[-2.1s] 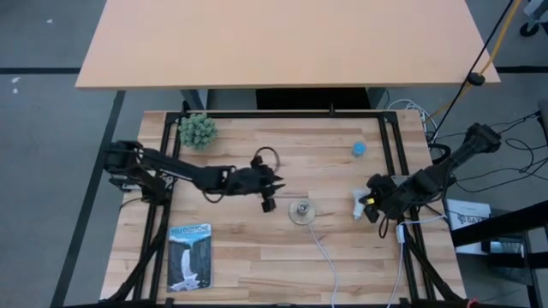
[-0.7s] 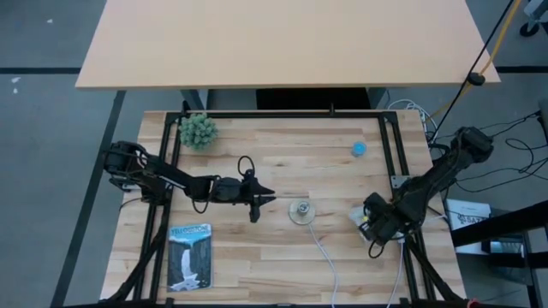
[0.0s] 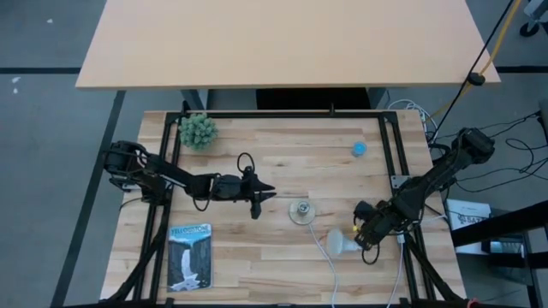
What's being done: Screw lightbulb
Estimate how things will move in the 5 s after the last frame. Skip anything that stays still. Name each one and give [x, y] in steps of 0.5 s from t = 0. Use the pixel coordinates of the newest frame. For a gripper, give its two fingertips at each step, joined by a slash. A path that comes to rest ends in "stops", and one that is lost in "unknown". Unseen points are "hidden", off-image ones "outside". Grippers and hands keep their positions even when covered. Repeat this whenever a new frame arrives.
white lightbulb: [341, 244] [347, 266] [332, 261] [325, 228] [331, 201] [310, 195] [294, 201] [294, 202] [293, 203] [293, 198] [292, 197]
robot's left gripper: [275, 189]/[276, 194] [275, 192]/[276, 197] [272, 196]/[273, 201] [272, 196]/[273, 201] [272, 194]/[273, 199] [278, 195]/[279, 200] [291, 203]/[292, 209] [291, 210]/[291, 216] stops
robot's right gripper: [363, 232]/[364, 231] [363, 257]/[363, 247] [348, 267]/[345, 257] [330, 236]/[331, 229] [331, 203]/[335, 196] [304, 205]/[304, 197] [292, 213]/[292, 205] [292, 211]/[292, 201] [292, 212]/[292, 201] [294, 215]/[294, 203] [297, 213]/[296, 203]

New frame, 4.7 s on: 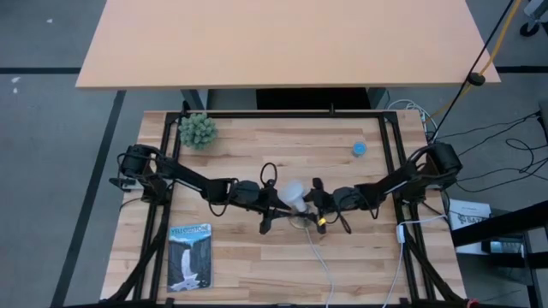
white lightbulb: [293, 194] [292, 198] [298, 198] [299, 196] [301, 195] [288, 197] [293, 222] [297, 223] [297, 221] [287, 213] [274, 202]
round lamp socket with white cord: [301, 215] [301, 214] [302, 214] [303, 214] [304, 214] [305, 214] [310, 214] stops
robot's left gripper: [290, 210]/[290, 215] [291, 207]/[291, 213] [293, 205]/[293, 210] [293, 205]/[293, 211] [296, 205]/[296, 211] [296, 206]/[296, 212] [294, 207]/[294, 213] [295, 201]/[295, 207] [278, 196]/[279, 201] [268, 204]/[269, 209] [266, 204]/[268, 209]
robot's right gripper: [295, 215]/[295, 203] [296, 211]/[296, 204] [297, 212]/[297, 204] [297, 211]/[297, 203] [299, 211]/[299, 203] [298, 212]/[297, 199] [297, 209]/[297, 198] [307, 201]/[307, 190] [304, 224]/[302, 213] [275, 205]/[277, 194] [289, 197]/[288, 187]

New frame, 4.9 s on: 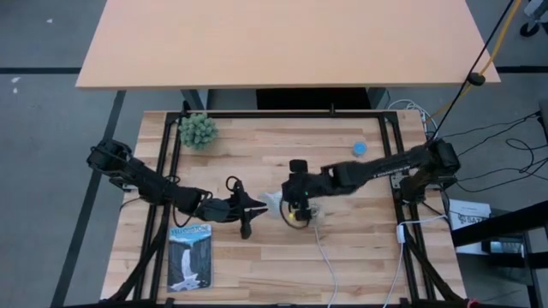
white lightbulb: [274, 204] [272, 193] [270, 183] [273, 172] [277, 165] [287, 166] [299, 169] [312, 172] [310, 182] [308, 192] [307, 202]
robot's left gripper: [267, 205]/[268, 209] [265, 203]/[266, 208] [263, 204]/[264, 208] [263, 205]/[264, 209] [263, 205]/[264, 209] [263, 202]/[264, 206] [263, 202]/[264, 206] [262, 205]/[264, 209] [276, 211]/[277, 215] [301, 209]/[301, 214] [303, 200]/[304, 204]
robot's right gripper: [284, 198]/[283, 187] [275, 193]/[275, 183] [268, 187]/[270, 176] [269, 181]/[277, 164] [274, 171]/[286, 159] [271, 163]/[280, 154] [284, 161]/[288, 156] [315, 182]/[319, 175] [320, 201]/[320, 193] [312, 205]/[312, 197] [300, 208]/[301, 200]

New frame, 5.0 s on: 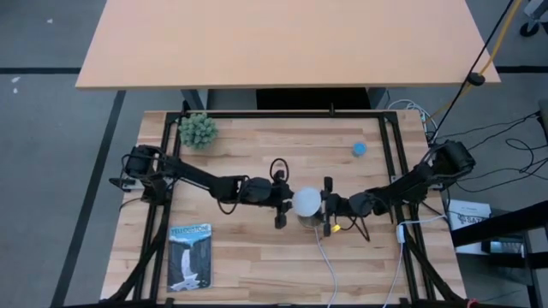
robot's left gripper: [303, 200]/[304, 204] [303, 200]/[303, 204] [304, 205]/[304, 209] [306, 207]/[307, 211] [306, 209]/[306, 214] [306, 208]/[307, 213] [306, 203]/[306, 207] [307, 207]/[307, 212] [307, 207]/[308, 211] [311, 203]/[312, 214] [314, 211]/[314, 222]
robot's right gripper: [300, 208]/[301, 200] [300, 209]/[301, 199] [303, 210]/[305, 201] [304, 211]/[306, 202] [306, 213]/[306, 205] [306, 215]/[306, 204] [307, 218]/[307, 208] [307, 214]/[307, 207] stops

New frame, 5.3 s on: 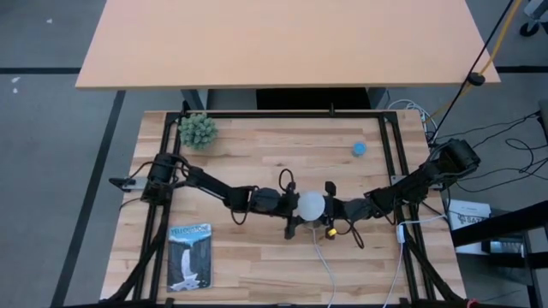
white lightbulb: [311, 205] [313, 204] [308, 204] [309, 202] [311, 200] [314, 202] [320, 207] stops
robot's left gripper: [315, 208]/[315, 219] [318, 205]/[318, 216] [318, 206]/[318, 218] [317, 206]/[317, 218] [319, 201]/[319, 213] [319, 201]/[319, 213] [327, 208]/[327, 220] [325, 207]/[326, 219] stops
robot's right gripper: [305, 214]/[305, 207] [304, 216]/[305, 209] [303, 217]/[303, 210] [309, 218]/[309, 211] [319, 216]/[319, 209] [346, 215]/[347, 208] [341, 207]/[343, 201] [338, 210]/[340, 204] [335, 214]/[337, 208] [332, 208]/[334, 202] [331, 210]/[332, 204]

